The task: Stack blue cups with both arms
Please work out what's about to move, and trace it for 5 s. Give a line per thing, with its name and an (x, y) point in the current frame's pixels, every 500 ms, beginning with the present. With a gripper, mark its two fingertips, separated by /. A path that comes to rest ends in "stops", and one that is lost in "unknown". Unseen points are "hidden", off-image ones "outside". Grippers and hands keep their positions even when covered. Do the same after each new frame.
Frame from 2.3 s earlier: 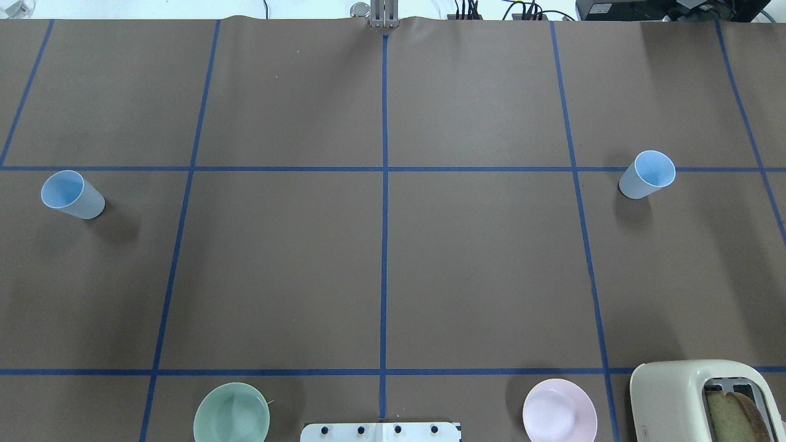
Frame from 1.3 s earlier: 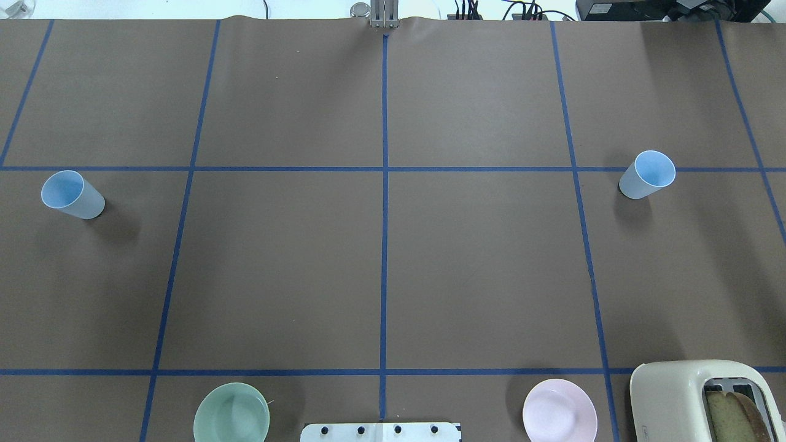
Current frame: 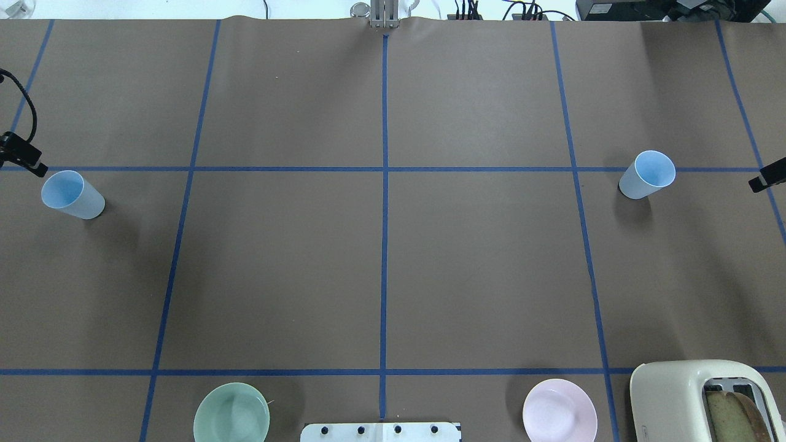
light blue cup: (72, 195) (72, 195) (72, 195) (72, 195) (79, 193) (108, 176) (170, 158) (254, 163) (303, 177) (334, 197) (365, 217)
robot's left gripper: (0, 167)/(42, 172) (21, 165)/(60, 170) (27, 173)/(61, 177) (38, 186)/(66, 190) (54, 190)/(62, 192) (81, 177)/(83, 177) (148, 154)/(149, 154) (238, 163)/(240, 163) (297, 181)/(298, 181) (328, 203)/(330, 203) (350, 218)/(351, 218)
robot's right gripper: (754, 186)/outside (731, 170)/(771, 159) (711, 158)/(751, 146) (693, 153)/(732, 142) (681, 151)/(718, 140) (672, 149)/(705, 139) (670, 155)/(703, 144) (668, 162)/(700, 151) (665, 166)/(696, 155) (652, 165)/(680, 154) (651, 166)/(670, 159)

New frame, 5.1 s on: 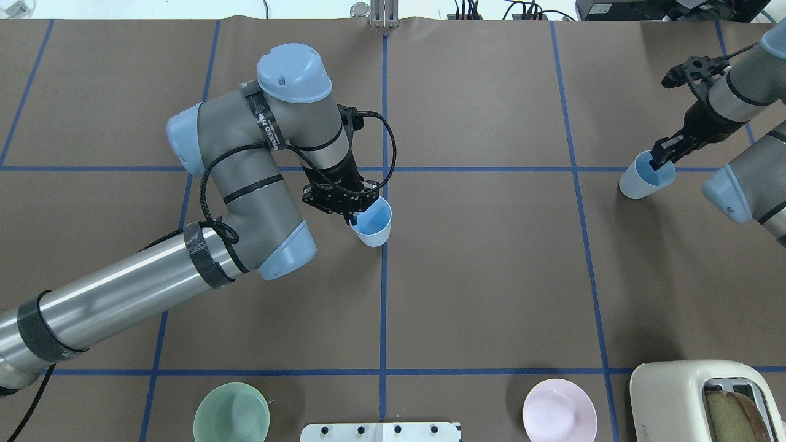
light blue cup: (646, 174) (646, 174) (642, 172) (635, 165) (617, 147) (567, 134) (490, 156) (426, 185) (379, 208) (373, 216) (375, 220)
robot's left gripper: (351, 219)/(353, 219) (355, 222)/(356, 221) (358, 224)/(359, 224) (355, 224)/(369, 224) (333, 208)/(376, 207) (295, 186)/(340, 186) (228, 162)/(272, 166) (163, 150)/(204, 162) (145, 156)/(185, 170) stops
robot's right gripper: (652, 166)/(669, 160) (655, 167)/(661, 164) (655, 164)/(657, 163) (647, 158)/(649, 157) (631, 141)/(633, 140) (580, 126)/(583, 125) (507, 153)/(510, 153) (429, 187)/(433, 187) (396, 207)/(400, 207) stops

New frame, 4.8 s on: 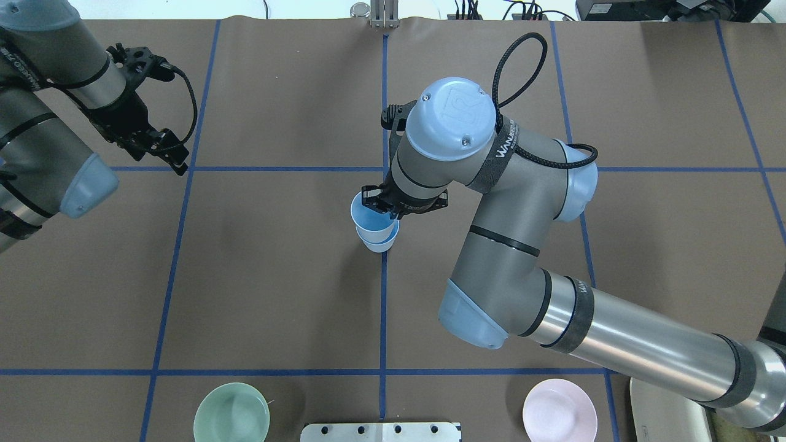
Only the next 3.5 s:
robot's left gripper: (144, 157)/(183, 171) (143, 157)/(183, 171) (135, 149)/(175, 162) (68, 124)/(109, 138) outside outside outside outside
robot's right gripper: (393, 213)/(397, 214) (392, 212)/(399, 212) (393, 185)/(439, 186) (487, 132)/(537, 132) (653, 107)/(707, 105) outside outside outside

